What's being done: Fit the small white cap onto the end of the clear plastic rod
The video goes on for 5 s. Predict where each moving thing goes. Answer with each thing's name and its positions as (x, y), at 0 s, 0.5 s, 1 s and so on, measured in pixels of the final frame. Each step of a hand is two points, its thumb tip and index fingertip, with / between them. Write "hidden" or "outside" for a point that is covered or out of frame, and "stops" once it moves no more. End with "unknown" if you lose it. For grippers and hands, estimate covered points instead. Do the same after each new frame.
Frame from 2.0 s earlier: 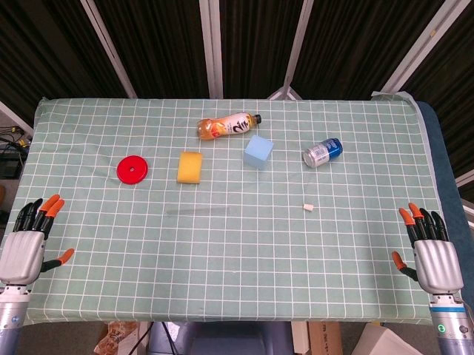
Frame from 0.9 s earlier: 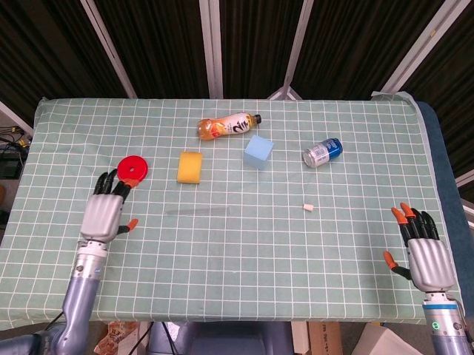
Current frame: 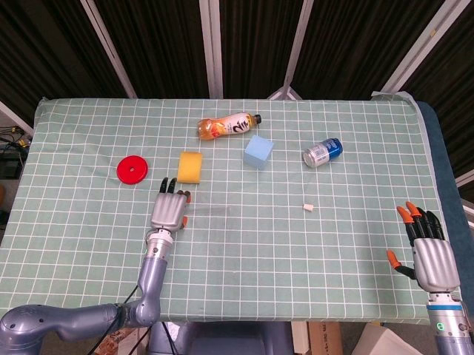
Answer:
clear plastic rod: (199, 212) (199, 212) (198, 209) (205, 205) (202, 188) (196, 177) stops
left robot hand: (185, 217)/(189, 200) (188, 219)/(191, 205) (189, 217)/(191, 208) (194, 208)/(198, 198) (189, 193)/(194, 184) (183, 182)/(188, 172) (182, 180)/(187, 170) stops
right robot hand: (389, 251)/(398, 207) (389, 251)/(398, 207) (389, 251)/(399, 207) (377, 251)/(385, 207) (346, 238)/(349, 203) (310, 222)/(307, 201) (299, 215)/(297, 198) (303, 212)/(302, 198) (306, 210)/(306, 198) (310, 209)/(311, 199) (310, 208)/(311, 200)

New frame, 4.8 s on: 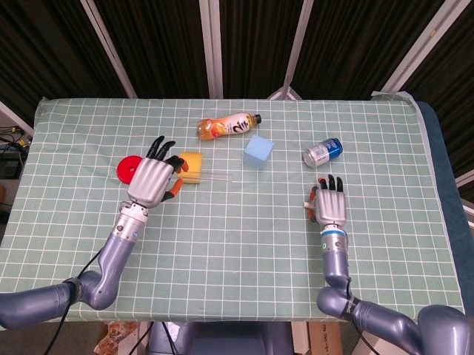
clear plastic rod: (194, 175) (194, 175) (200, 180) (208, 187) (220, 196) stops
small white cap: (308, 205) (309, 203) (302, 196) (293, 188) (275, 182) (266, 184) (262, 184) (262, 184) (261, 186) (258, 188) (256, 189)
left robot hand: (181, 179)/(187, 170) (181, 179)/(187, 170) (187, 186)/(192, 177) (194, 193)/(199, 184) (208, 203)/(212, 194) (207, 204)/(211, 194) (207, 204)/(210, 195) (208, 205)/(211, 196) (209, 206)/(212, 196) stops
right robot hand: (310, 209)/(311, 200) (310, 207)/(312, 200) (305, 200)/(305, 191) (296, 192)/(296, 183) (279, 186)/(276, 177) (270, 188)/(266, 179) (267, 188)/(261, 177) (267, 188)/(261, 177) (266, 190)/(260, 178) (263, 192)/(258, 180) (261, 193)/(256, 181)

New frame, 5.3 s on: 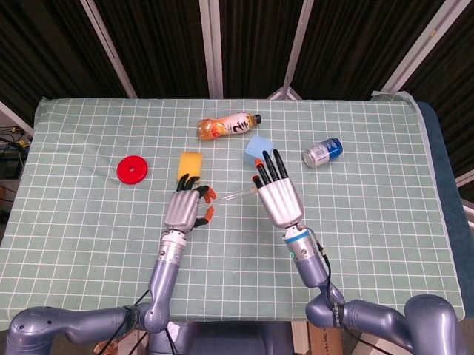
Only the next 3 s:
clear plastic rod: (222, 199) (223, 199) (224, 199) (224, 199) (217, 200) (210, 210) (207, 218)
small white cap: (256, 189) (256, 190) (256, 190) (256, 190) (251, 195) (243, 209) (239, 219)
left robot hand: (212, 206)/(216, 197) (214, 207)/(217, 197) (216, 207)/(218, 198) (215, 205)/(218, 196) (208, 207)/(211, 198) (199, 215)/(203, 207) (196, 221)/(200, 214)
right robot hand: (261, 194)/(255, 182) (260, 194)/(253, 182) (259, 195)/(252, 183) (261, 196)/(245, 162) (273, 193)/(259, 158) (283, 191)/(271, 154) (285, 190)/(274, 153)

